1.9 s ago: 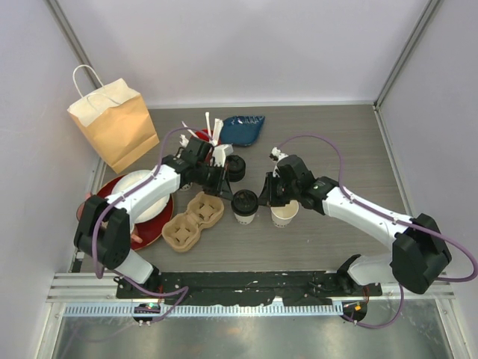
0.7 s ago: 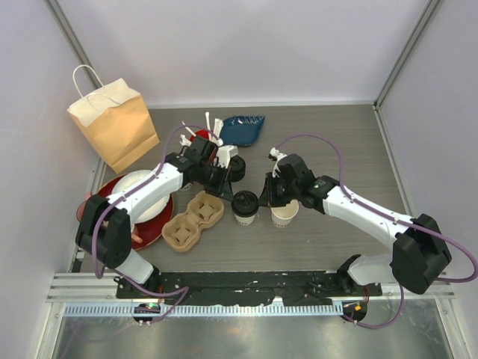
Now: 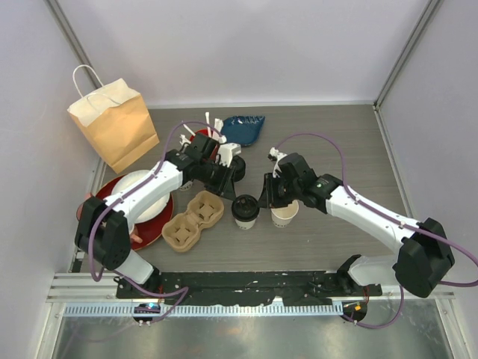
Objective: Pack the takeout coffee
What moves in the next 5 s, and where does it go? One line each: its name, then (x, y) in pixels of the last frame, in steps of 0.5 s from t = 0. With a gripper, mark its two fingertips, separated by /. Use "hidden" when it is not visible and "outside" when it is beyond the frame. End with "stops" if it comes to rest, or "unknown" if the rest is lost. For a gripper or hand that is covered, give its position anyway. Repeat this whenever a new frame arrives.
black cup lid: (233, 165) (233, 165) (233, 165) (233, 165) (233, 165) (233, 165) (233, 167) (233, 163) (239, 152) (259, 155) (273, 189)
robot's left gripper: (231, 196)/(235, 198) (223, 182)/(233, 188) (187, 164)/(200, 169) (176, 163)/(189, 166) (175, 163)/(188, 165) (174, 163)/(187, 165) (174, 163)/(187, 165) (174, 163)/(187, 165) (174, 162)/(187, 165) (179, 164)/(192, 167) (202, 173)/(213, 180)
robot's right gripper: (258, 205)/(262, 205) (255, 189)/(264, 186) (237, 152)/(244, 148) (235, 155)/(239, 148) (230, 162)/(231, 154) (227, 160)/(228, 153) (229, 161)/(229, 160) (231, 157)/(231, 156) (236, 147)/(237, 146) (265, 136)/(266, 135) (281, 183)/(283, 182)

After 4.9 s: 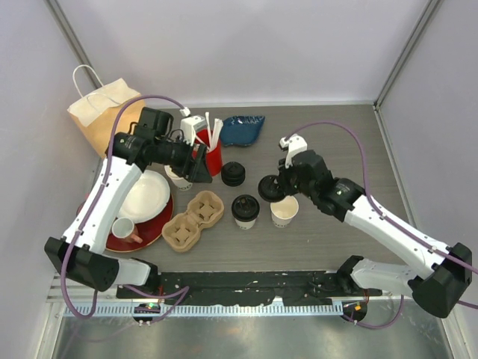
black cup lid: (272, 188) (284, 205) stops
robot's left gripper: (200, 172)/(212, 179) (202, 174)/(214, 181) (202, 174)/(214, 181) (202, 174)/(214, 181) (202, 174)/(214, 181) (211, 174)/(221, 181) (262, 188)/(265, 189) (267, 197)/(269, 198) (270, 203)/(272, 204) stops
robot's right gripper: (280, 179)/(282, 178) (291, 197)/(293, 197) (291, 197)/(293, 196) (291, 198)/(293, 197) (289, 198)/(294, 197) (286, 188)/(301, 185) (307, 196)/(314, 198) (299, 210)/(304, 212) (298, 211)/(302, 212) (297, 211)/(299, 212) (297, 211)/(298, 212)

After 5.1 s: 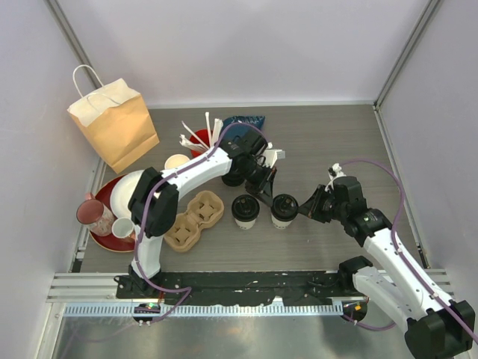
white paper cup: (284, 212) (284, 212) (282, 210) (274, 205) (271, 203) (271, 204) stops
black cup lid: (285, 207) (285, 206) (283, 205) (275, 199) (272, 197) stops
robot's left gripper: (272, 206)/(272, 207) (271, 207)/(271, 207) (270, 211)/(271, 212) (269, 207)/(271, 208) (269, 189)/(271, 192) (268, 168)/(272, 171) (264, 182)/(268, 184) (258, 187)/(262, 189) (251, 179)/(256, 182) (252, 194)/(257, 196) (254, 200)/(258, 202)
robot's right gripper: (298, 211)/(298, 211) (297, 208)/(299, 209) (297, 202)/(299, 202) (298, 198)/(302, 199) (297, 200)/(305, 202) (280, 211)/(288, 212) (280, 206)/(284, 207) (283, 199)/(288, 201) (285, 201)/(291, 202) (284, 204)/(289, 205) (284, 205)/(288, 206)

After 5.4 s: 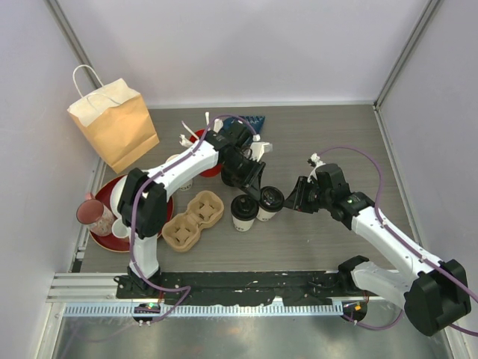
robot's left gripper: (256, 197)/(260, 199) (254, 198)/(258, 200) (252, 191)/(257, 194) (254, 196)/(258, 197) (257, 198)/(258, 198) (258, 200)/(259, 200) (259, 199)/(259, 199) (262, 195)/(263, 196) (262, 190)/(264, 192) (261, 182)/(265, 184) (251, 175)/(259, 182)
robot's right gripper: (283, 205)/(288, 206) (282, 204)/(287, 205) (282, 203)/(287, 204) (282, 203)/(286, 204) (282, 204)/(284, 205) (284, 206)/(284, 207) (284, 206)/(284, 207) (285, 207)/(287, 207) (287, 209)/(291, 211) (287, 206)/(294, 208) (290, 198)/(299, 199)

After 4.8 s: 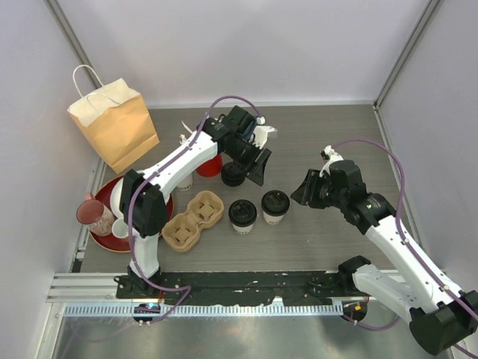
white coffee cup with black lid: (243, 216) (243, 216) (243, 216) (243, 216) (243, 216) (243, 216) (243, 216) (243, 216) (246, 220) (269, 254) (267, 271)
white paper cup: (274, 208) (274, 208) (274, 208) (274, 208) (274, 209) (275, 209) (296, 189) (335, 171) (335, 168) (334, 169) hidden
black cup lid: (275, 203) (275, 203) (275, 203) (275, 203) (275, 203) (277, 202) (298, 183) (337, 164) (337, 162) (335, 162) hidden
robot's left gripper: (254, 177)/(262, 183) (234, 172)/(244, 184) (216, 192)/(226, 203) (221, 191)/(231, 200) (223, 197)/(234, 204) (226, 198)/(236, 206) (227, 198)/(237, 206) (231, 197)/(241, 206) (234, 201)/(239, 205) (242, 200)/(243, 201) (230, 185)/(236, 191)
robot's right gripper: (292, 197)/(300, 198) (280, 184)/(291, 179) (272, 190)/(272, 177) (272, 196)/(270, 184) (269, 195)/(268, 187) (272, 195)/(272, 194) (307, 172)/(308, 171) (347, 160)/(348, 160) (344, 159)/(351, 159) (345, 155)/(354, 154) (279, 171)/(297, 156)

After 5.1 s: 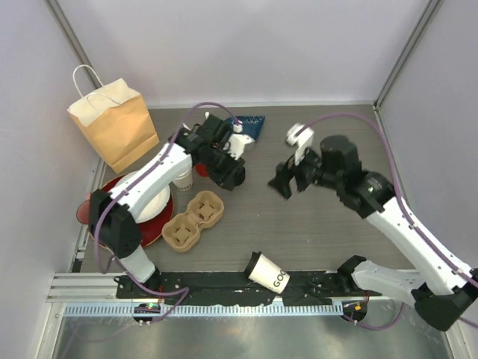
white coffee cup with black lid: (267, 272) (268, 270) (268, 267) (266, 263) (257, 250) (253, 231) (252, 218) (250, 215) (249, 214) (248, 213) (246, 207)
robot's left gripper: (226, 182)/(232, 188) (205, 178)/(213, 185) (206, 180)/(213, 187) (207, 183)/(215, 189) (210, 185)/(217, 190) (220, 178)/(227, 189) (233, 188)/(238, 202) (237, 190)/(239, 203) (239, 193)/(240, 201) (240, 197)/(240, 197) (237, 191)/(237, 191)
robot's right gripper: (268, 184)/(285, 167) (252, 276)/(264, 251) (267, 275)/(282, 253) (264, 279)/(279, 259) (255, 268)/(268, 248) (253, 231)/(265, 206) (248, 228)/(259, 203) (246, 226)/(256, 201) (243, 227)/(253, 202) (244, 227)/(254, 202) (250, 222)/(265, 196)

